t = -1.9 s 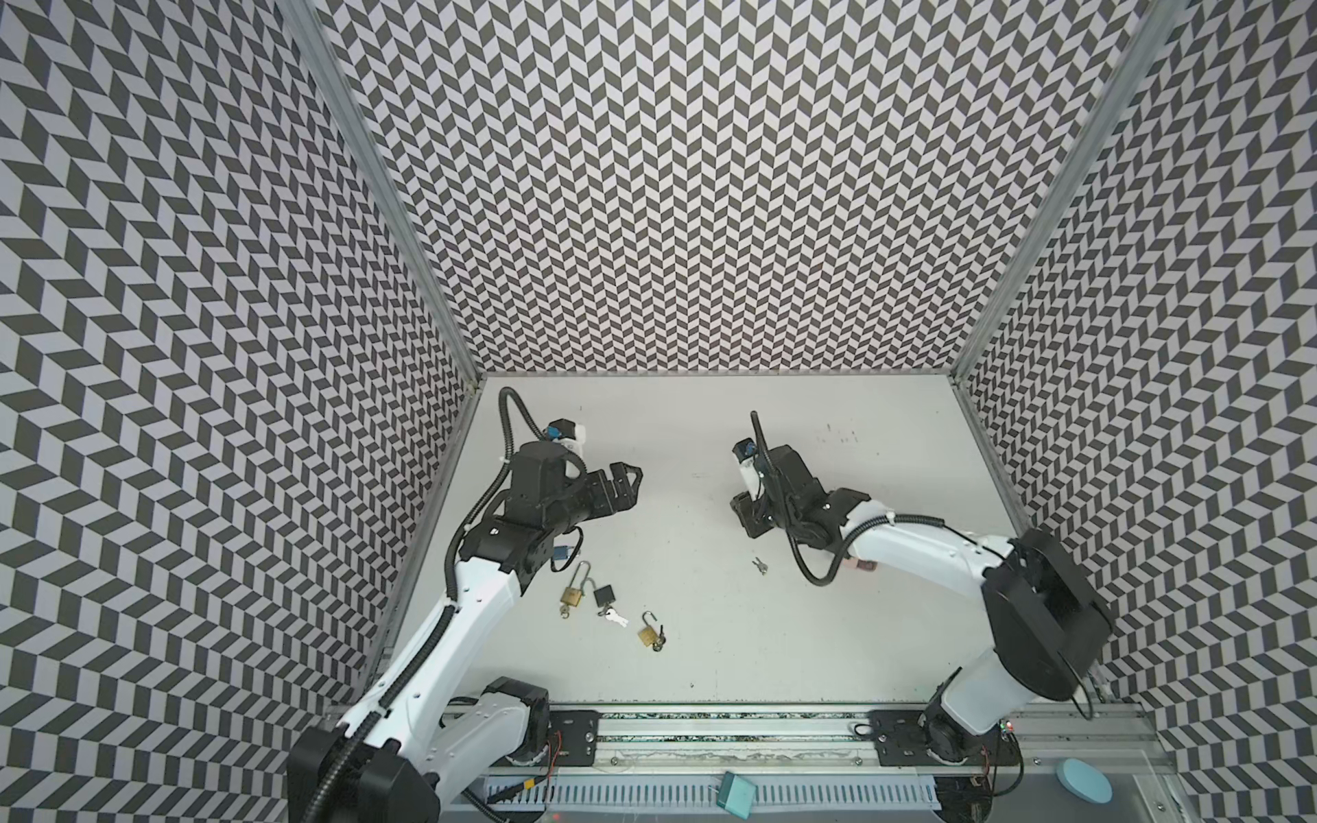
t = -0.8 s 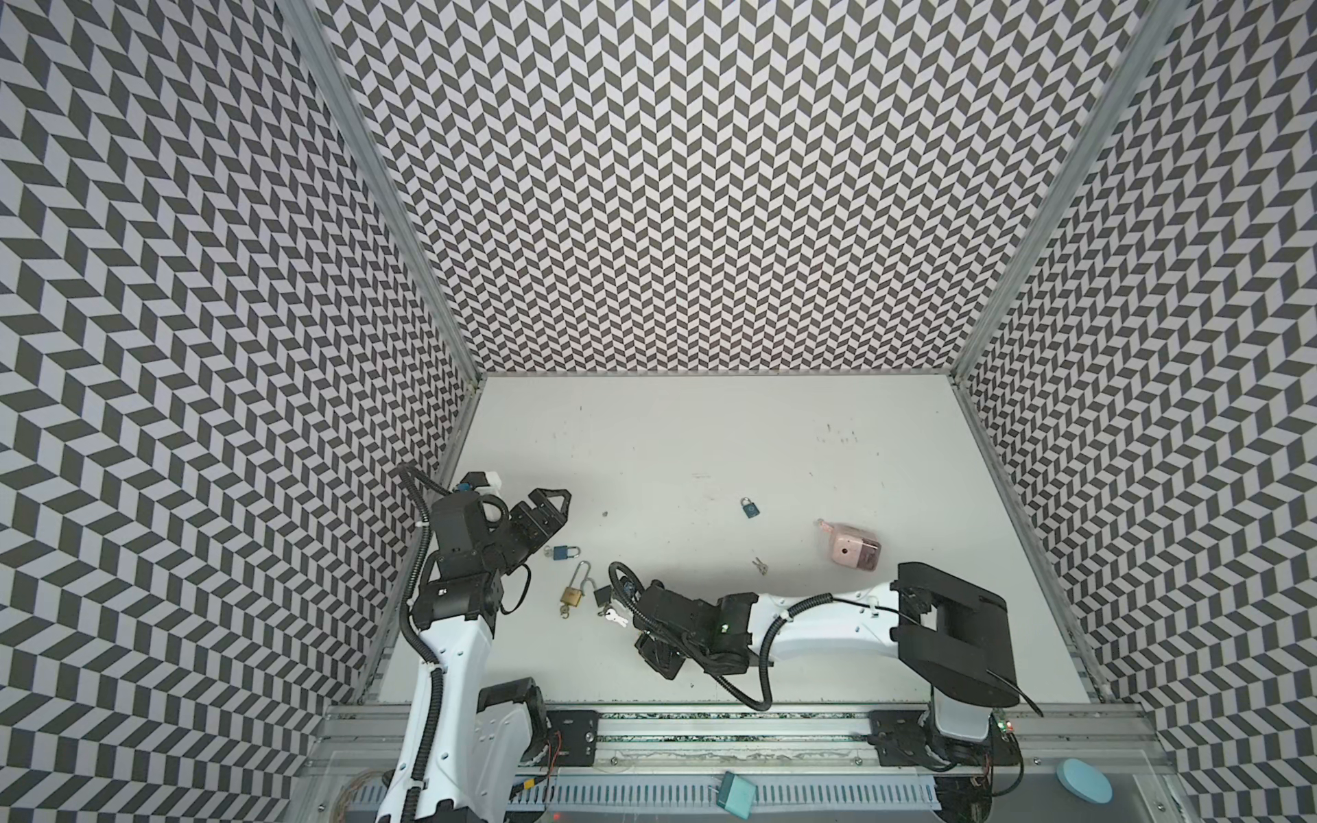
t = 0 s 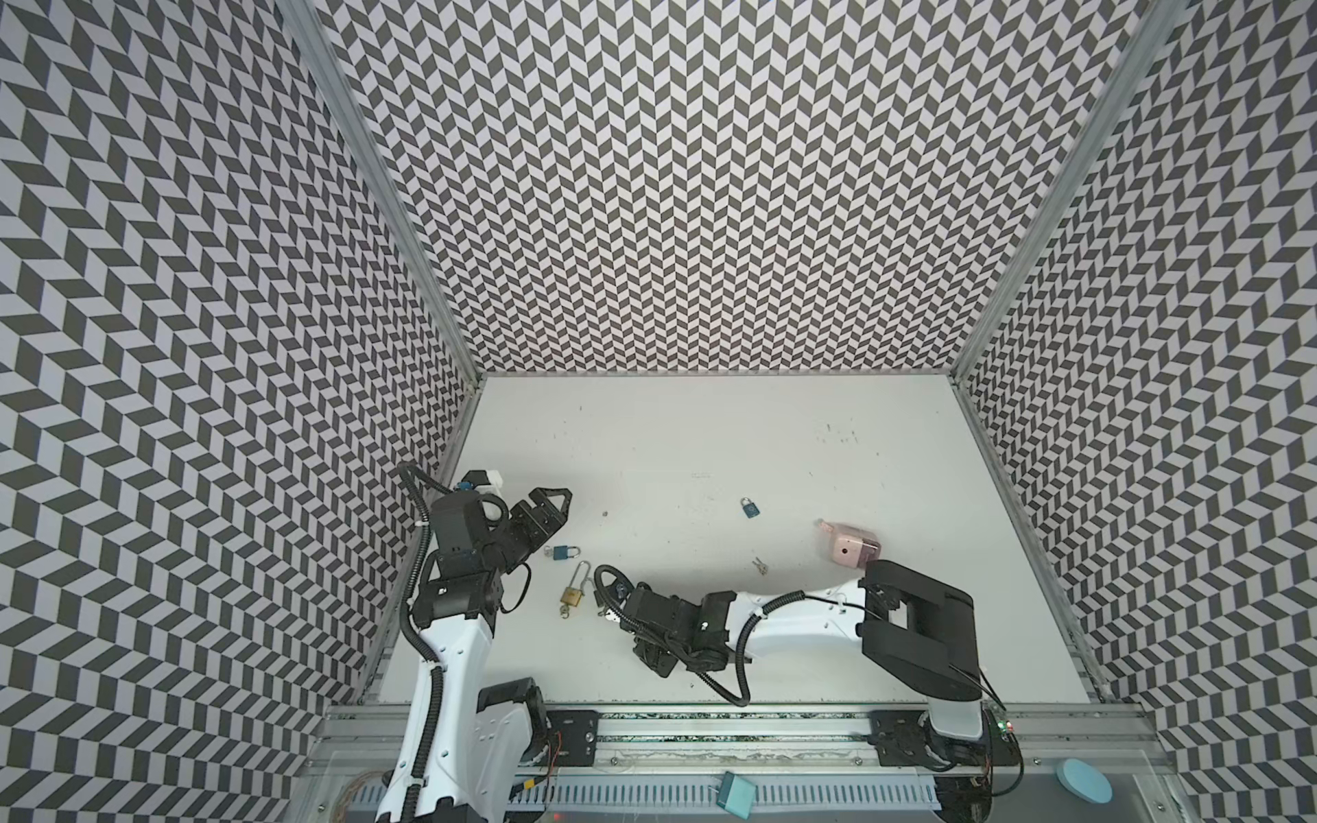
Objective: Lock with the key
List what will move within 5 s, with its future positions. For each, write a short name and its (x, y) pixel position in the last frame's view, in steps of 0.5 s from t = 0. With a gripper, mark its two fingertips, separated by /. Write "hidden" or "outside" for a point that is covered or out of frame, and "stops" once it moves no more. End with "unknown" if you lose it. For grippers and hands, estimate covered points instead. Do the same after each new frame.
small brass padlock: hidden hidden (711, 511) (718, 500) (728, 497) (732, 499) (733, 502) (728, 493) (728, 479) stops
small keys on a ring: hidden hidden hidden (731, 527) (734, 525) hidden hidden (747, 508) stops
left gripper: (549, 490)/(570, 494) (554, 488)/(576, 488) (629, 457)/(646, 463) (698, 440)/(710, 475) (722, 468)/(724, 499) (728, 481)/(728, 493) (729, 482)/(729, 488) (722, 472)/(722, 480) (720, 456)/(722, 467) stops
right gripper: (648, 646)/(644, 638) (667, 638)/(663, 630) (707, 527)/(707, 516) (716, 510)/(716, 496) (728, 510)/(728, 494) (732, 514)/(731, 497) (738, 517)/(738, 493) (750, 518)/(754, 465) (738, 512)/(742, 458) (733, 498)/(736, 462) (727, 484)/(730, 466)

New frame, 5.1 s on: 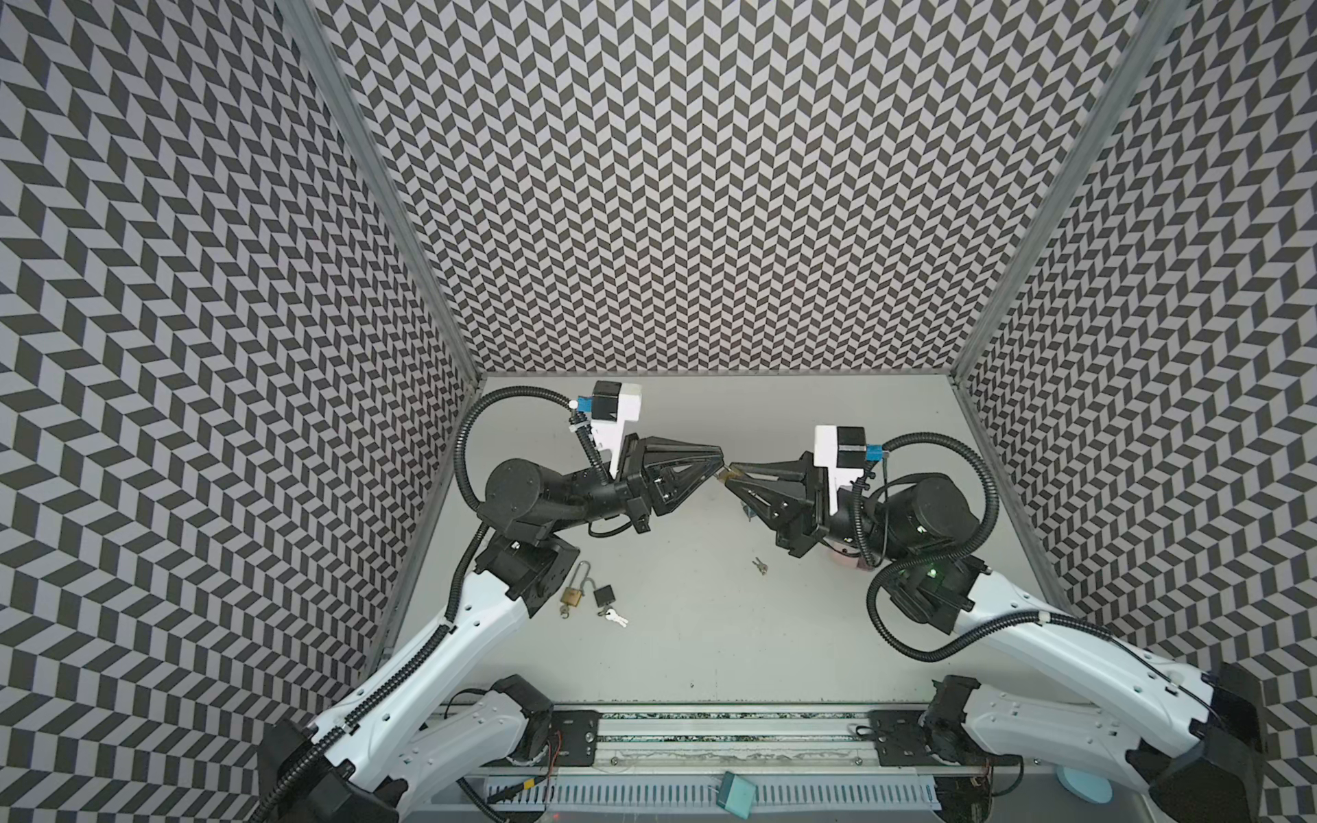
small brass padlock: (728, 473) (744, 444) (738, 464) (736, 474) (737, 478) (741, 481) (744, 481) (745, 478) stops
small keys on a ring: (749, 506) hidden (772, 494) (773, 497) (774, 501) (778, 504) (781, 506) (781, 504) stops
left gripper: (722, 451)/(724, 461) (675, 412)/(693, 435) (701, 439)/(712, 471) (721, 458)/(726, 485) (731, 470)/(733, 484) (736, 474)/(736, 481) (741, 473)/(741, 480) (742, 468)/(743, 476) (744, 459)/(746, 468) (747, 453)/(749, 462) (731, 447)/(738, 470)
right gripper: (726, 481)/(728, 467) (749, 453)/(751, 440) (741, 471)/(741, 460) (739, 480)/(739, 470) (741, 484)/(741, 474) (743, 487)/(743, 477) (746, 489)/(746, 477) (746, 486)/(747, 474) stops

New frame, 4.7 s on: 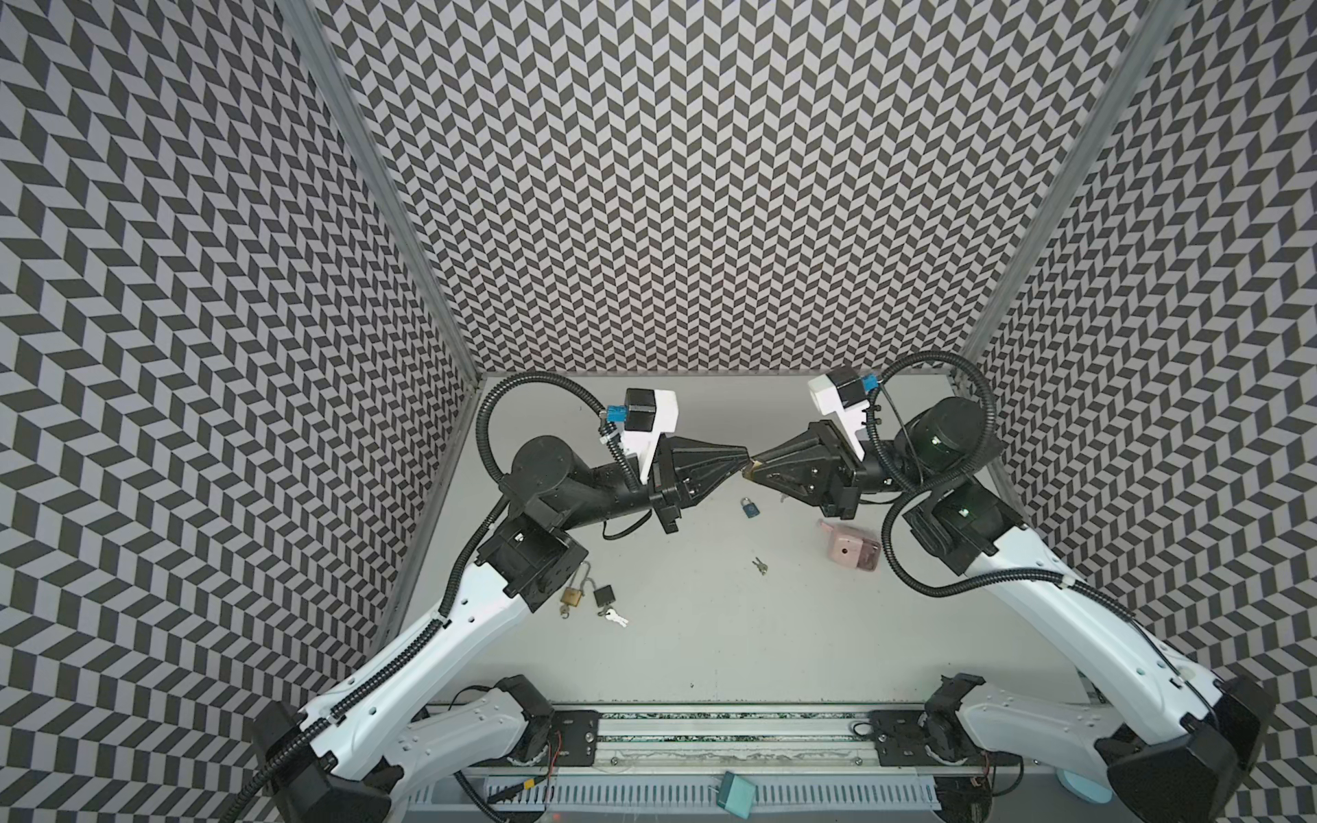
left gripper: (747, 451)/(749, 459) (718, 443)/(728, 479) (719, 450)/(731, 498) (733, 467)/(740, 498) (740, 479)/(742, 493) (742, 482)/(742, 488) (739, 474)/(739, 482) stops
right gripper: (749, 473)/(749, 461) (752, 481)/(752, 468) (751, 491)/(751, 479) (749, 496)/(749, 484) (749, 496)/(749, 484) (758, 504)/(753, 475) (772, 505)/(763, 459) (761, 496)/(754, 463) (754, 487)/(752, 472) stops

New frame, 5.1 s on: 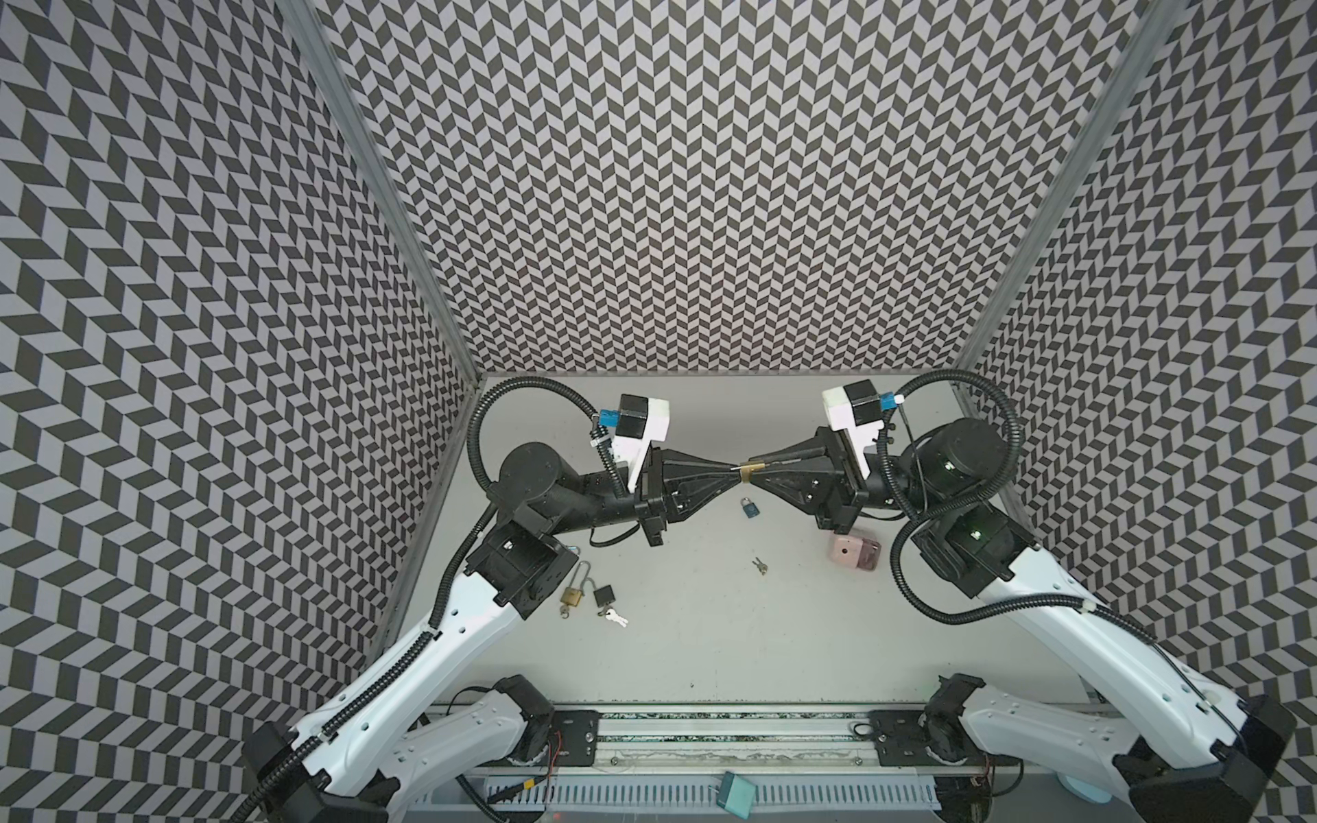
small brass padlock: (749, 471) (741, 484) (739, 484) (739, 485) (738, 486) (722, 491) (698, 499) (678, 506) stops
small keys on a ring: hidden (766, 492) (764, 495) (762, 496) (765, 497) (760, 511) (748, 534) (739, 551) hidden hidden hidden
left gripper: (741, 469)/(741, 477) (733, 479)/(733, 486) (731, 481)/(731, 487) (731, 481)/(731, 488) (731, 481)/(731, 489) (716, 487)/(717, 495) (692, 495)/(693, 503) (672, 502)/(674, 510) stops
right gripper: (749, 477)/(749, 461) (757, 492)/(757, 451) (760, 489)/(760, 459) (760, 484)/(760, 470) (763, 483)/(763, 477) (759, 498)/(759, 492) (749, 523)/(749, 517) (739, 546)/(739, 539) (732, 557)/(730, 550) (725, 569)/(722, 561) (729, 577)/(719, 558)

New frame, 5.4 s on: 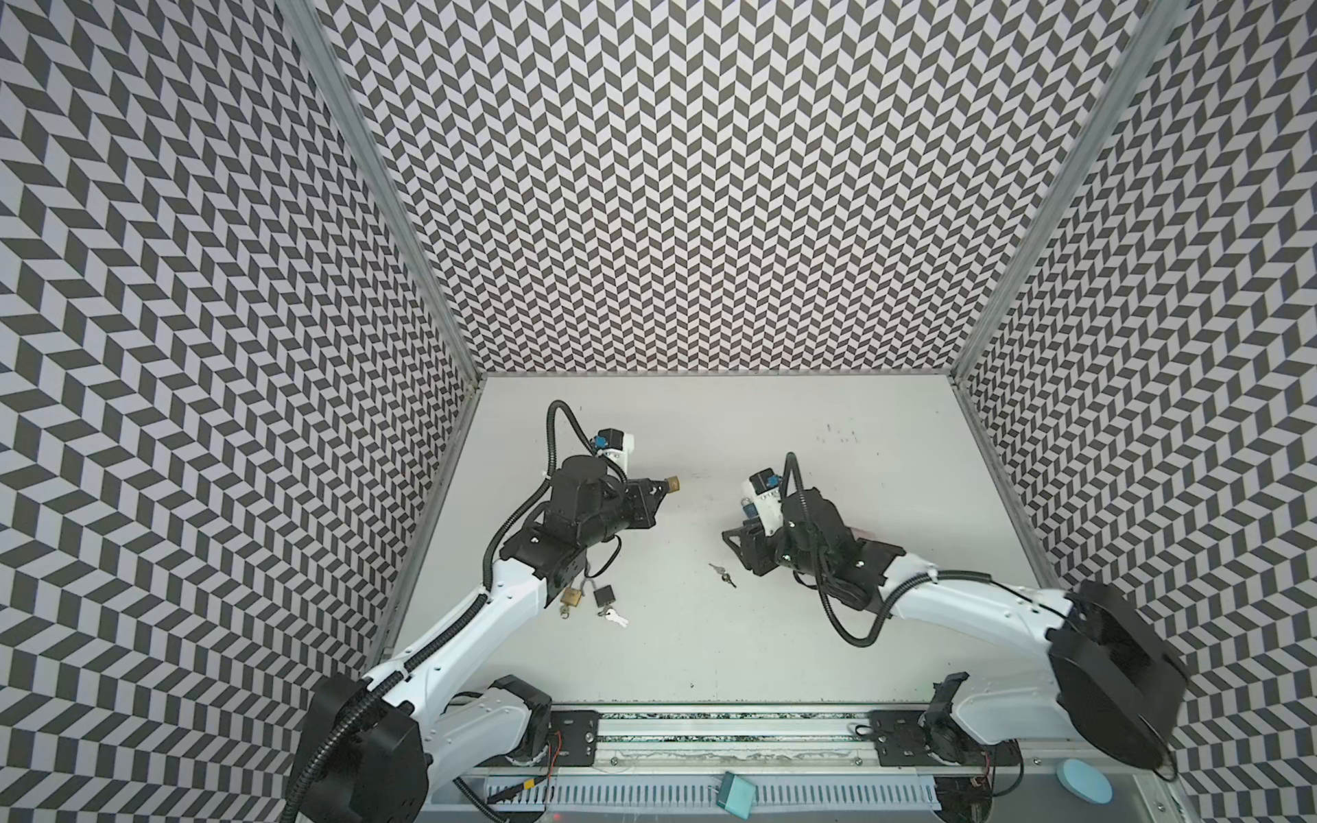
small brass padlock: (671, 484) (706, 469) (731, 496) hidden hidden hidden hidden (722, 506) hidden hidden hidden
left gripper: (665, 481)/(669, 490) (702, 467)/(704, 473) (724, 492)/(724, 498) (730, 495)/(730, 501) (735, 497)/(735, 504) (735, 494)/(735, 502) (735, 490)/(735, 500) (659, 444)/(672, 446) (633, 455)/(650, 462) (630, 463)/(645, 471) (627, 466)/(641, 474)
right gripper: (737, 556)/(722, 535) (737, 508)/(766, 471) (741, 527)/(770, 469) (737, 522)/(757, 478) (735, 518)/(747, 487) (737, 514)/(745, 492) (738, 511)/(743, 497) (726, 515)/(725, 506) (719, 521)/(715, 513) stops

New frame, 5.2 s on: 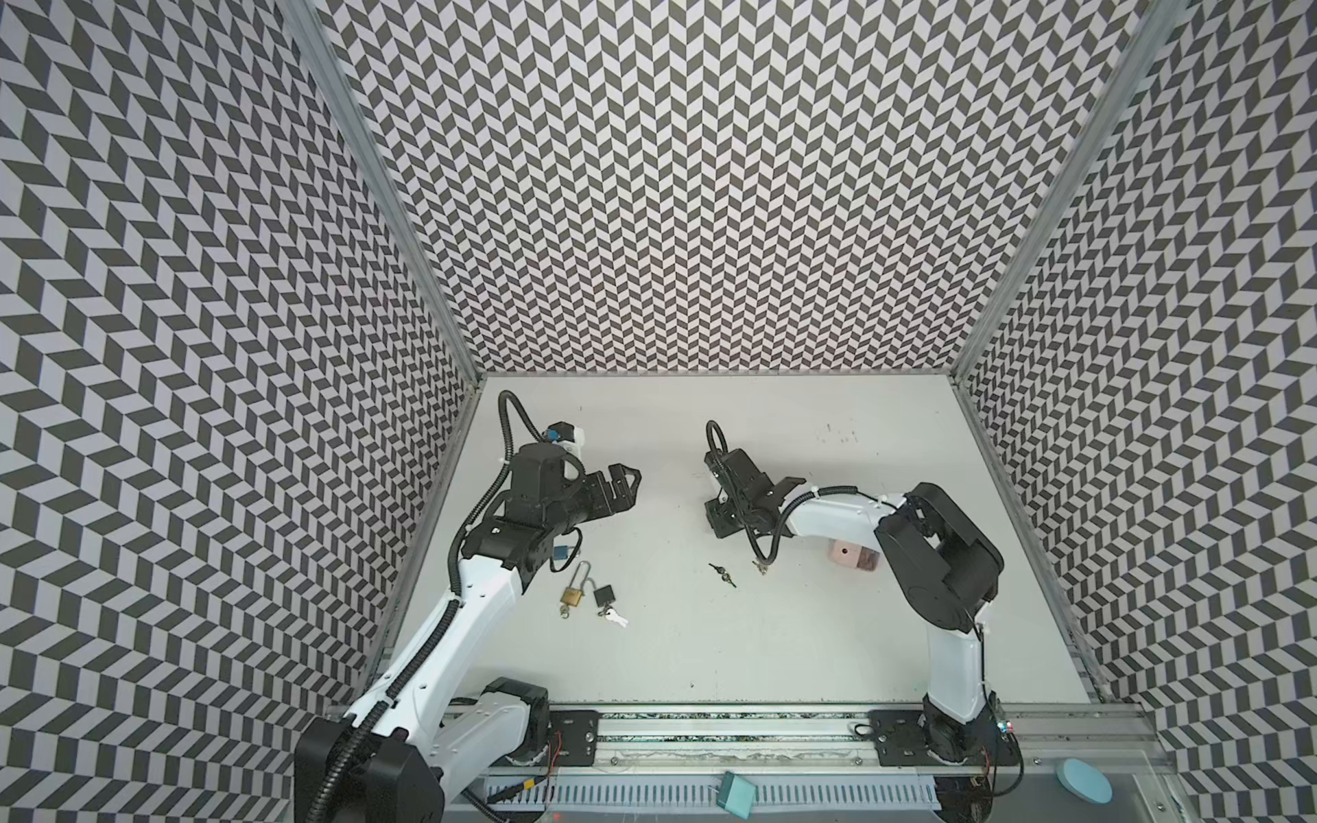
black padlock with keys: (603, 597) (603, 597) hidden hidden hidden (628, 582) (698, 502) (763, 479) (754, 498) stops
left gripper: (626, 467)/(640, 475) (560, 465)/(576, 471) (517, 471)/(537, 475) (517, 471)/(537, 475) (517, 471)/(537, 475) (536, 469)/(556, 472) (599, 463)/(620, 459) (655, 455)/(687, 471) (707, 474)/(729, 494) (729, 494)/(740, 504) (737, 496)/(739, 502)
right gripper: (720, 529)/(708, 506) (685, 560)/(665, 531) (607, 623)/(589, 597) (607, 615)/(589, 593) (605, 605)/(597, 593) (633, 590)/(627, 577) (698, 510)/(702, 498) (761, 486)/(770, 473) (754, 502)/(760, 488) (747, 510)/(755, 498) (747, 510)/(755, 498)

